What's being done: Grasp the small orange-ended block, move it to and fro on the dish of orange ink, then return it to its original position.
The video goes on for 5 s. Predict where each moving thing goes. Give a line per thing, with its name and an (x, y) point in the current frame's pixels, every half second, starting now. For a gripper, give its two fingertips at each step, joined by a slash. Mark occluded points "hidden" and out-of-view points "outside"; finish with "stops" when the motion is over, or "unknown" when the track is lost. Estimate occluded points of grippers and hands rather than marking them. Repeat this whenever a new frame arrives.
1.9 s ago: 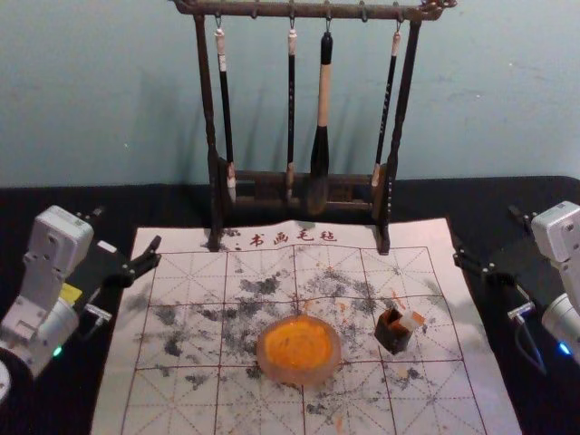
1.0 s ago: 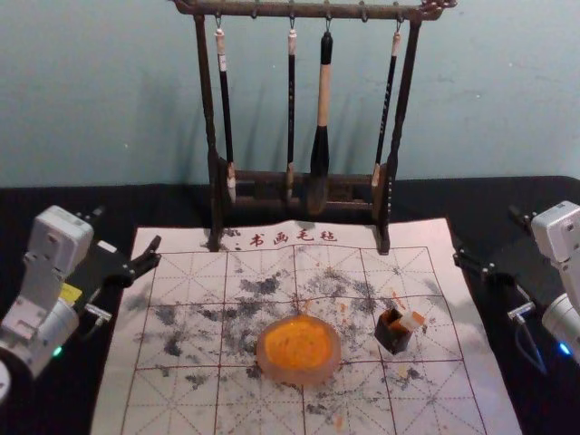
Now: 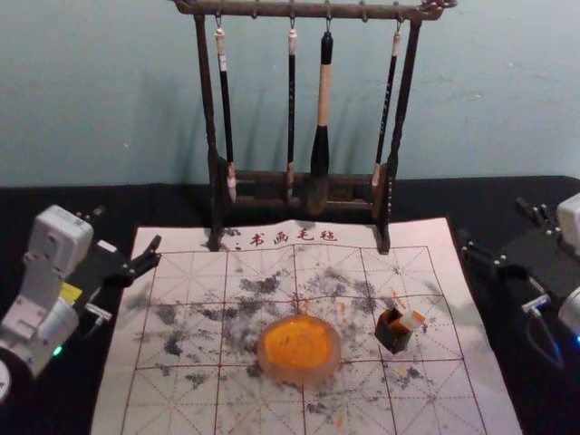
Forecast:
robot's right gripper: (462, 229)/(514, 200) (460, 262)/(509, 229) (424, 312)/(466, 274) (412, 332)/(450, 293) (408, 332)/(445, 294) (402, 333)/(438, 295) (401, 334)/(437, 296) (401, 334)/(437, 296) (404, 329)/(433, 299) (414, 320)/(425, 308) (419, 317)/(424, 313)

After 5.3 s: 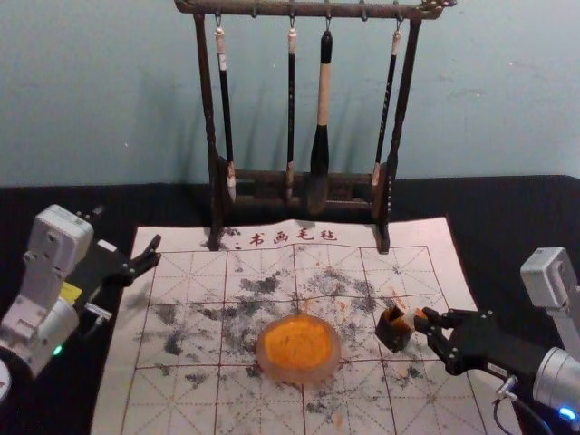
small orange-ended block: (408, 321) (406, 317) (412, 301) (410, 279) (386, 283) (357, 294) (336, 310) (327, 332) (321, 340) (313, 342) (307, 336)
robot's right gripper: (419, 317)/(424, 313) (413, 318)/(417, 313) (424, 300)/(429, 295) (431, 273)/(435, 268) (405, 271)/(409, 266) (373, 275)/(376, 269) (348, 301)/(351, 295) (341, 321)/(343, 314) (333, 330)/(335, 323) (324, 334)/(326, 328) (316, 328)/(318, 321)

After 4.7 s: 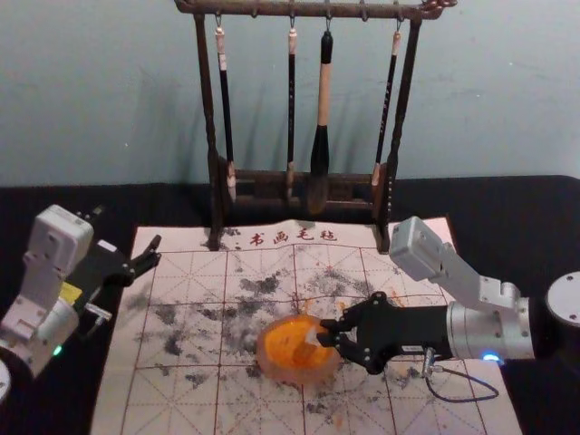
small orange-ended block: (310, 342) (304, 332) (317, 323) (319, 336) (310, 341) (314, 337) (319, 332) (320, 332) (310, 339) (304, 324) (316, 321)
robot's right gripper: (321, 334)/(322, 327) (315, 323)/(317, 316) (326, 311)/(328, 304) (332, 327)/(334, 321) (317, 333)/(319, 326) (306, 317)/(308, 311) (319, 308)/(321, 302) (332, 323)/(334, 316) (318, 335)/(320, 328) (312, 316)/(314, 310) (324, 311)/(326, 304)

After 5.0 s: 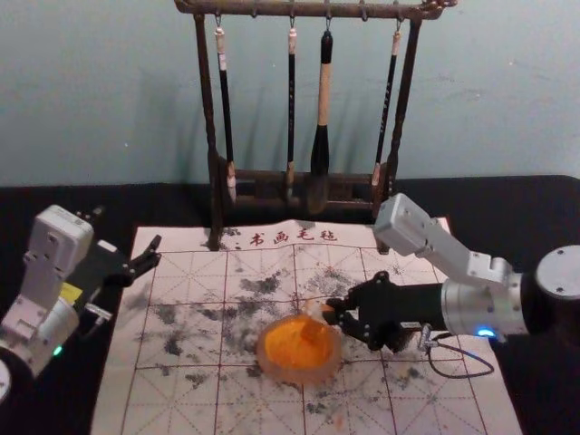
small orange-ended block: (316, 321) (328, 335) (312, 339) (307, 329) (312, 318) (319, 321) (319, 325) (321, 321) (341, 307) (372, 288) (388, 295)
robot's right gripper: (324, 311)/(326, 304) (337, 325)/(339, 318) (323, 335)/(325, 328) (313, 320)/(315, 314) (322, 308)/(324, 302) (331, 315)/(333, 308) (331, 319)/(333, 313) (330, 317)/(332, 311) (341, 309)/(343, 303) (380, 287)/(382, 281) (419, 277)/(422, 272)

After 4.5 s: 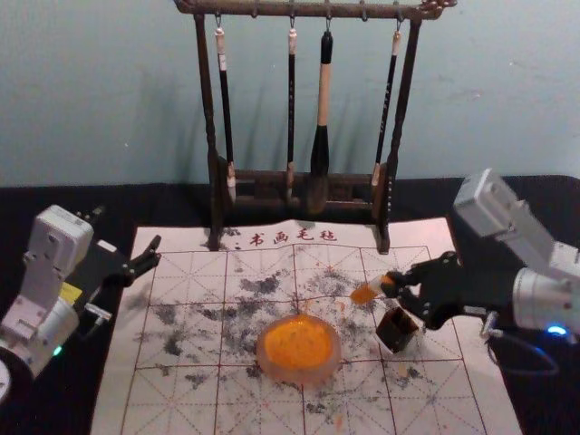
small orange-ended block: (372, 288) (388, 295) (403, 302) (413, 309) (413, 316) (411, 318) (404, 325) stops
robot's right gripper: (380, 287)/(382, 281) (419, 277)/(422, 272) (431, 290)/(435, 284) (427, 303)/(431, 297) (428, 309)/(432, 303) (425, 313)/(429, 307) (416, 321)/(419, 315) stops

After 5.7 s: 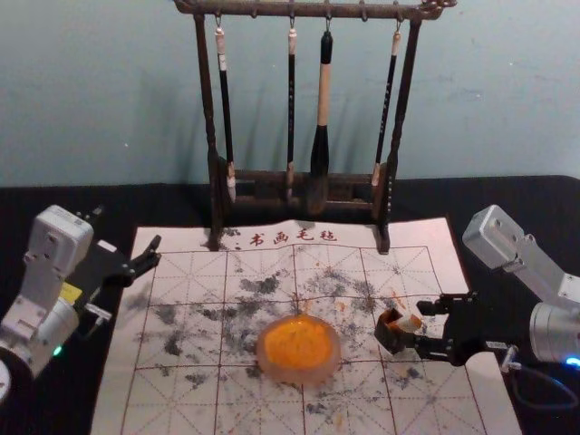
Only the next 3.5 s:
robot's right gripper: (405, 332)/(418, 308) (400, 343)/(424, 298) (399, 335)/(426, 288) (438, 238)/(488, 205) (465, 269)/(522, 247) (464, 274)/(520, 253) stops

